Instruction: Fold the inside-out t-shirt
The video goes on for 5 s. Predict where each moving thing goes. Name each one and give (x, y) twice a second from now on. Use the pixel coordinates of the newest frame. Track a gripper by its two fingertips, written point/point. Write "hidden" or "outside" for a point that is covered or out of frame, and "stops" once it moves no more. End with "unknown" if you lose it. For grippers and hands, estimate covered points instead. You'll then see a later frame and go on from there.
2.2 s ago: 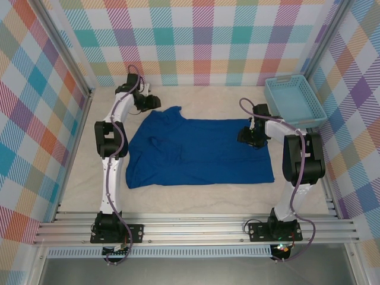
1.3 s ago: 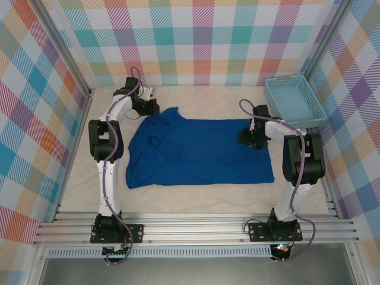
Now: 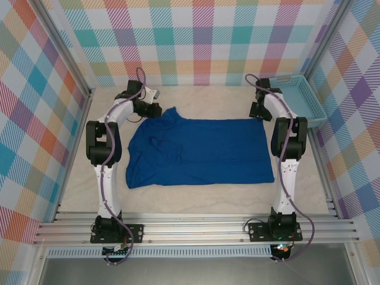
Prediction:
blue t-shirt: (197, 151) (197, 151) (197, 153) (197, 155) (197, 157) (197, 158) (198, 159) (199, 160) (198, 161) (198, 162) (199, 164)
robot's left gripper: (160, 113)/(161, 113) (160, 112)/(161, 112) (160, 111)/(161, 111) (156, 117)/(156, 117) (155, 128)/(155, 128) (153, 128)/(153, 128) (153, 131)/(153, 131) (150, 138)/(150, 138) (153, 146)/(153, 146) (152, 149)/(153, 149) (149, 155)/(151, 154)
robot's right gripper: (256, 116)/(265, 119) (259, 118)/(262, 119) (260, 116)/(260, 116) (267, 125)/(268, 125) (269, 129)/(269, 129) (270, 131)/(270, 131) (270, 133)/(270, 133) (270, 142)/(270, 142) (258, 141)/(266, 142) (217, 143)/(223, 143) (221, 155)/(226, 155)

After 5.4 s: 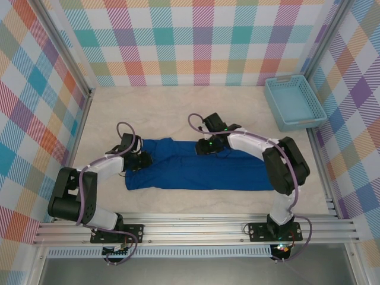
robot's left gripper: (147, 163)/(150, 162) (139, 156)/(147, 152) (159, 137)/(169, 136) (166, 140)/(167, 140) (170, 161)/(171, 161) (153, 159)/(164, 157) (158, 157)/(165, 155) (157, 163)/(157, 163) (147, 180)/(151, 179) (146, 173)/(155, 171) (144, 178)/(154, 177)
robot's right gripper: (199, 151)/(206, 149) (197, 162)/(202, 161) (196, 158)/(201, 157) (198, 158)/(203, 157) (203, 154)/(208, 152) (190, 158)/(197, 156) (180, 172)/(187, 172) (182, 172)/(183, 172) (182, 172)/(184, 172) (181, 173)/(184, 173) (188, 176)/(190, 176)

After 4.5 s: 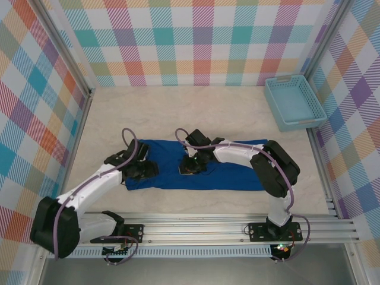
robot's left gripper: (146, 173)/(155, 171) (144, 178)/(154, 177) (145, 155)/(158, 153) (144, 153)/(156, 150) (145, 151)/(157, 148) (127, 154)/(143, 147) (127, 163)/(146, 156) (129, 163)/(148, 158) (141, 160)/(156, 158) (148, 160)/(151, 160) (144, 157)/(145, 157)
robot's right gripper: (181, 173)/(184, 173) (188, 176)/(190, 176) (179, 170)/(185, 170) (184, 174)/(184, 174) (186, 177)/(191, 177) (188, 164)/(197, 162) (194, 158)/(203, 157) (194, 159)/(202, 159) (194, 161)/(203, 160) (195, 162)/(203, 161) (198, 161)/(207, 160)

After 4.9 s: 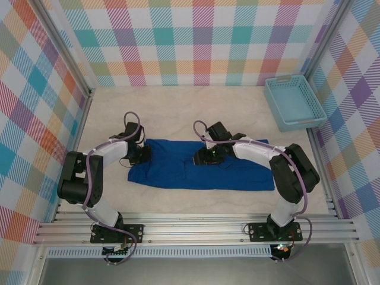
blue t-shirt: (202, 165) (172, 161) (182, 161) (192, 161) (199, 161) stops
robot's left gripper: (147, 159)/(147, 159) (117, 151)/(117, 151) (165, 138)/(165, 137) (206, 148)/(206, 148) (218, 152)/(229, 149) (210, 148)/(225, 146) (189, 156)/(203, 154) (192, 158)/(204, 157) (196, 160)/(206, 159) (215, 168)/(221, 169) (225, 176)/(236, 183)
robot's right gripper: (196, 162)/(205, 161) (209, 149)/(218, 149) (225, 150)/(234, 150) (231, 154)/(242, 154) (239, 155)/(250, 156) (238, 151)/(250, 154) (222, 140)/(232, 143) (223, 138)/(227, 140) (223, 138)/(226, 139) (224, 134)/(226, 134) (227, 129)/(235, 132)

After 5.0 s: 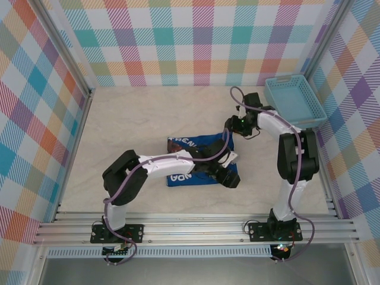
blue t-shirt: (202, 159) (202, 159) (202, 159) (201, 160) (198, 162) (196, 164) (196, 166) (196, 166) (196, 166) (195, 153) (194, 121)
robot's left gripper: (225, 176)/(236, 183) (184, 147)/(198, 148) (179, 158)/(193, 158) (181, 149)/(195, 151) (174, 157)/(187, 158) (177, 168)/(193, 170) (172, 128)/(186, 127) (178, 134)/(189, 133) (184, 136)/(189, 136) (187, 135)/(187, 135) (176, 109)/(177, 109)
robot's right gripper: (227, 129)/(234, 132) (217, 164)/(230, 166) (232, 167)/(242, 169) (224, 166)/(233, 167) (223, 163)/(229, 165) (210, 131)/(218, 132) (221, 140)/(234, 143) (219, 145)/(229, 148) (220, 145)/(226, 147) (216, 142)/(217, 143) (210, 106)/(211, 106)

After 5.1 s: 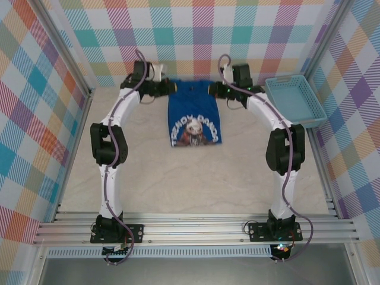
blue t-shirt: (194, 114) (193, 123) (196, 140) (195, 136) (195, 136) (195, 136) (195, 136) (197, 135) (159, 120) (131, 111) (128, 110)
robot's left gripper: (176, 90)/(177, 90) (175, 120)/(175, 120) (178, 133)/(178, 133) (171, 134)/(176, 133) (166, 131)/(177, 127) (170, 138)/(182, 135) (164, 141)/(177, 136) (178, 137)/(181, 135) (144, 112)/(145, 112) (105, 107)/(114, 107) (103, 121)/(124, 115)
robot's right gripper: (209, 90)/(210, 90) (211, 115)/(212, 115) (212, 127)/(212, 127) (210, 125)/(214, 125) (208, 120)/(215, 120) (205, 130)/(210, 131) (210, 134)/(216, 136) (212, 137)/(218, 138) (217, 132)/(223, 133) (218, 134)/(224, 135) (242, 128)/(264, 128)

